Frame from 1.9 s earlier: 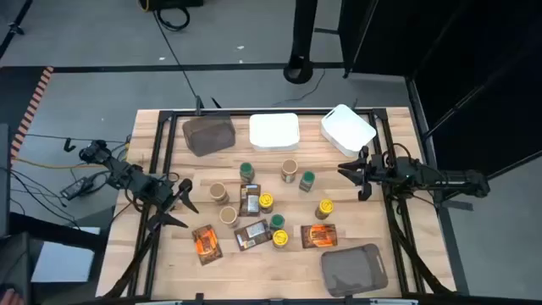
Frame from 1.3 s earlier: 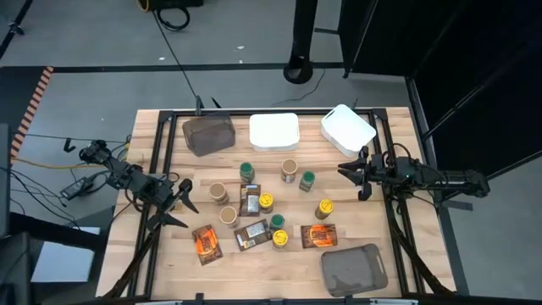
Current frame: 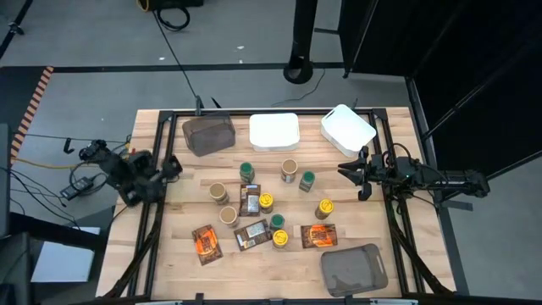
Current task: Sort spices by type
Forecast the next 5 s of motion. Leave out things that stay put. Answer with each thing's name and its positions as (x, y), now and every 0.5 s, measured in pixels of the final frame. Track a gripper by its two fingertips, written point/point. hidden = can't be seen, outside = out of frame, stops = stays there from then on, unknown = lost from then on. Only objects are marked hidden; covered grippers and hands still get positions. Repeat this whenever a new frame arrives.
robot's left gripper: (177, 170)/(162, 181) (183, 143)/(180, 153) (204, 162)/(209, 175) (210, 186)/(215, 195) (206, 180)/(213, 195) (209, 170)/(218, 187) (212, 178)/(221, 193) (215, 183)/(223, 198) (217, 181)/(224, 195) (217, 179)/(224, 193) (211, 160)/(221, 172)

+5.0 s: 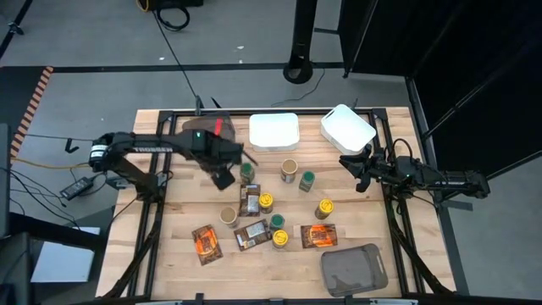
tan-lidded spice jar: hidden (201, 140) (194, 126) (194, 132) (198, 125) stops
robot's left gripper: (211, 160)/(221, 172) (196, 124)/(208, 132) (187, 119)/(201, 124) (187, 126)/(200, 130) (188, 112)/(204, 118) (204, 136)/(214, 149) (217, 179)/(223, 198) (220, 192)/(225, 212) (226, 198)/(229, 219) (230, 201)/(232, 221) (230, 206)/(232, 225)

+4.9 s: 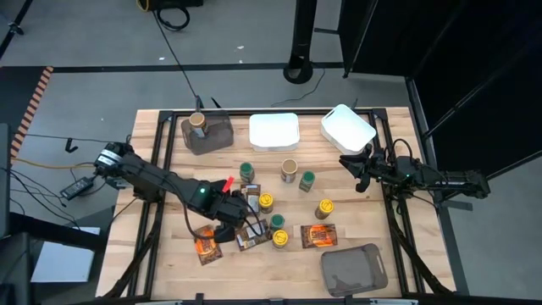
robot's left gripper: (231, 205)/(232, 225) (229, 205)/(231, 223) (223, 200)/(227, 217) (215, 196)/(224, 208) (204, 204)/(216, 209) (210, 199)/(219, 208) (221, 210)/(215, 225) (228, 205)/(219, 219) (229, 208)/(218, 220) (233, 215)/(221, 226) (231, 218)/(221, 227)

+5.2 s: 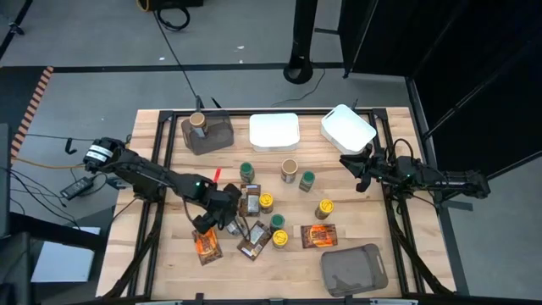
tan-lidded spice jar: (229, 222) (226, 211) (226, 210) (225, 210) (225, 211) (224, 211) (220, 206) (214, 197) (207, 188) (204, 185) (202, 183)
robot's left gripper: (232, 211)/(223, 220) (223, 203)/(218, 209) (230, 194)/(229, 203) (219, 196)/(218, 209) (224, 190)/(219, 210) (222, 194)/(215, 214) (223, 199)/(214, 216) (221, 198)/(216, 211) (195, 170)/(191, 185) (190, 173)/(183, 187) (198, 174)/(188, 185)

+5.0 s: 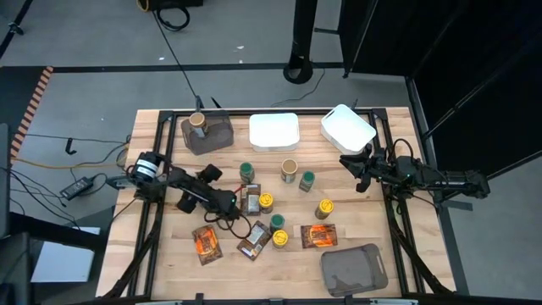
tan-lidded spice jar: (202, 183) (212, 176) (207, 170) (203, 165) (197, 165) (196, 167) (199, 171) (201, 175) (202, 176) stops
robot's left gripper: (198, 174)/(188, 185) (219, 163)/(207, 170) (228, 155)/(215, 158) (208, 153)/(194, 155) (202, 155)/(187, 156) (205, 156)/(190, 162) (205, 158)/(190, 165) (209, 162)/(194, 171) (211, 162)/(197, 171) (210, 165)/(197, 175) (212, 166)/(197, 178)

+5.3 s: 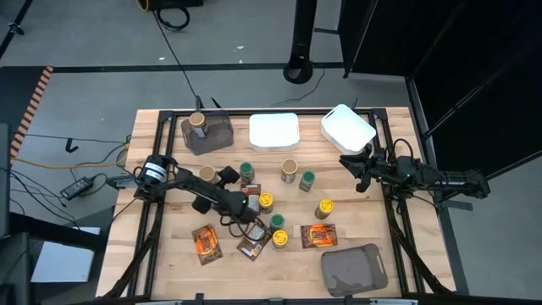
robot's left gripper: (217, 174)/(204, 187) (217, 186)/(207, 203) (220, 148)/(223, 166) (193, 116)/(200, 132) (186, 137)/(193, 151) (189, 154)/(198, 165) (189, 174)/(196, 187) (194, 173)/(199, 188) (200, 171)/(203, 186) stops
robot's right gripper: (339, 160)/(340, 156) (339, 160)/(340, 156) (339, 160)/(340, 156) (342, 155)/(343, 152) (359, 141)/(358, 138) (344, 140)/(345, 135) (320, 135)/(322, 130) (313, 135)/(316, 131) (310, 139)/(312, 134) stops

